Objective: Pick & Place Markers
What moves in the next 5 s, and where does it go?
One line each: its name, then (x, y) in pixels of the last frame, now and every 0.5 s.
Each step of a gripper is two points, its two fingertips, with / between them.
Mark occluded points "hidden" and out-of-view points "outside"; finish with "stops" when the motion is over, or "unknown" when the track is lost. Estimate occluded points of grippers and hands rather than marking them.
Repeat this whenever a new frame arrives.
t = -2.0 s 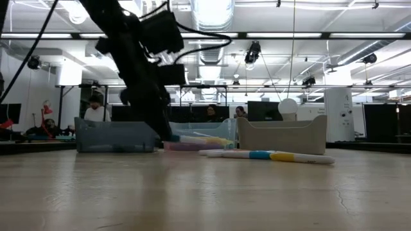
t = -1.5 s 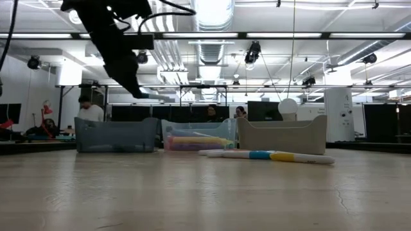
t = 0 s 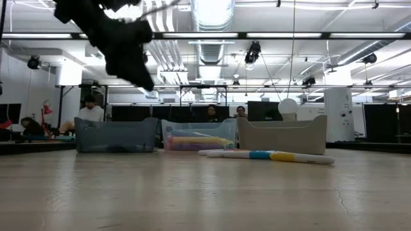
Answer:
white marker with yellow cap: (302, 158) (302, 158) (302, 158) (302, 158) (302, 158) (259, 124) (199, 56) (175, 15) (170, 5) (169, 4) (167, 3)
robot's left gripper: (150, 85)/(152, 82) (150, 46)/(144, 37) (142, 29)/(133, 17) (139, 28)/(130, 16) (139, 27)/(130, 15) (137, 25)/(127, 13) (121, 21)/(109, 7) (145, 17)/(141, 7) (148, 7)/outside outside outside
robot's right gripper: outside (276, 25)/(274, 37) (289, 99)/(291, 105) (300, 146)/(304, 145) (314, 174)/(316, 171) (277, 140)/(278, 139) (206, 61)/(206, 61) (180, 22)/(181, 23) (173, 10)/(174, 11) (169, 8)/(170, 9) (168, 8)/(169, 9)

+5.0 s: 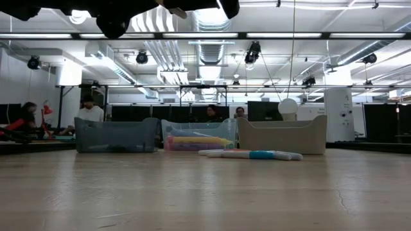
white marker with yellow cap: (167, 3) (164, 5) (149, 28) (137, 52) (128, 79) (120, 105) (125, 129) (131, 145) stops
robot's left gripper: outside outside (150, 18)/(150, 16) (133, 56)/(133, 55) (124, 89)/(125, 89) (119, 105)/(120, 106) (119, 102)/(124, 104) (122, 95)/(127, 96) (131, 76)/(135, 74) (143, 54)/(144, 48) (141, 33)/(138, 22)
robot's right gripper: (168, 8)/(169, 9) (166, 12)/(167, 13) (170, 19)/(178, 26) (189, 39)/(196, 46) (205, 53)/(211, 58) (207, 55)/(213, 59) (207, 55)/(213, 59) (208, 57)/(214, 61) (212, 62)/(217, 66) (234, 83)/(240, 85) (242, 93)/(246, 93)

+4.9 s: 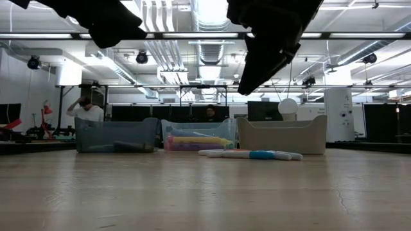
white marker with teal cap: (248, 155) (248, 155) (248, 155) (248, 155) (248, 155) (248, 155) (248, 155) (246, 155) (241, 154) (231, 146) (223, 139)
robot's left gripper: (143, 30)/(139, 19) (140, 44)/(136, 33) (142, 38)/(137, 26) (143, 30)/(138, 19) (142, 30)/(136, 18) (141, 30)/(136, 18) stops
robot's right gripper: (241, 93)/(246, 93) (241, 93)/(245, 92) (242, 93)/(246, 93) (243, 95)/(246, 94) (255, 111)/(257, 110) (240, 127)/(242, 125) (243, 142)/(245, 140) (243, 160)/(245, 158) (239, 162)/(240, 161) (228, 153)/(229, 153) (214, 139)/(215, 139)

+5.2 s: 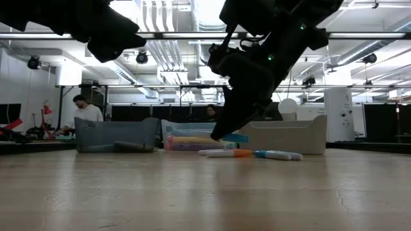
white marker with teal cap: (221, 136) (221, 136) (201, 104) (185, 47) (182, 20) (177, 6) (174, 0) (172, 1) (172, 2) (171, 3) (151, 36)
robot's left gripper: (141, 36)/(136, 25) (141, 36)/(136, 25) (145, 28)/(140, 17) (133, 19)/(131, 11) (125, 26)/(124, 17) (130, 18)/(125, 8) (140, 4)/outside outside outside outside (145, 21)/(145, 20)
robot's right gripper: (214, 139)/(215, 139) (214, 138)/(215, 139) (196, 107)/(197, 107) (180, 50)/(180, 51) (177, 14)/(177, 15) outside/(172, 1) outside outside (163, 2)/(164, 3) (162, 2)/(164, 4) (185, 25)/(189, 29)

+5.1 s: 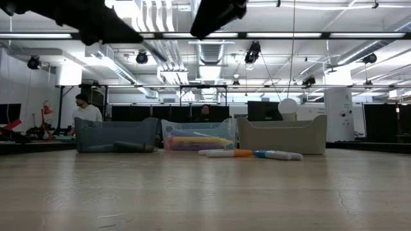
white marker with teal cap: (146, 44) (134, 86) (128, 124) (132, 145) stops
white marker with turquoise cap: (272, 155) (272, 155) (272, 155) (272, 155) (272, 155) (272, 155) (272, 155) (272, 155) (267, 155) (251, 154) (233, 152)
robot's left gripper: (139, 34)/(139, 33) (128, 83)/(129, 82) (122, 104)/(124, 103) (127, 93)/(133, 91) (148, 51)/(150, 42) outside outside outside outside outside (133, 10)/outside
robot's right gripper: (192, 32)/(197, 35) (200, 37)/(206, 40) (200, 37)/(206, 40) (201, 37)/(206, 40) (211, 53)/(215, 54) (249, 105)/(252, 101) (268, 132)/(276, 129) (271, 148)/(278, 145) (274, 164)/(279, 160) (263, 159)/(264, 159) (209, 86)/(210, 87)

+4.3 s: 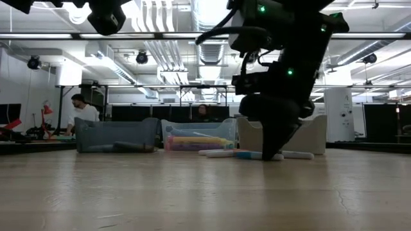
white marker with turquoise cap: (259, 155) (240, 153) (222, 151) (208, 149) (217, 151) (222, 151) stops
white marker with purple cap: (288, 155) (288, 155) (288, 155) (288, 155) (288, 155) (288, 155) (288, 155) (287, 155) (270, 146) (226, 103) (187, 45)
robot's left gripper: outside (132, 3)/outside (134, 23)/(126, 13) (141, 26)/(134, 16) (140, 22)/(133, 10) (141, 16)/(134, 3) (141, 16)/(134, 3) (141, 14)/(134, 1) (142, 13)/outside (136, 7)/outside (139, 20)/(130, 9)
robot's right gripper: (270, 163)/(271, 162) (232, 124)/(233, 123) (196, 47)/(196, 47) (176, 23)/(176, 23) (237, 62)/(237, 61) (273, 124)/(276, 118) (288, 149)/(290, 143) (292, 165)/(293, 161) (281, 161)/(281, 160) (232, 110)/(232, 110) (192, 49)/(192, 50)

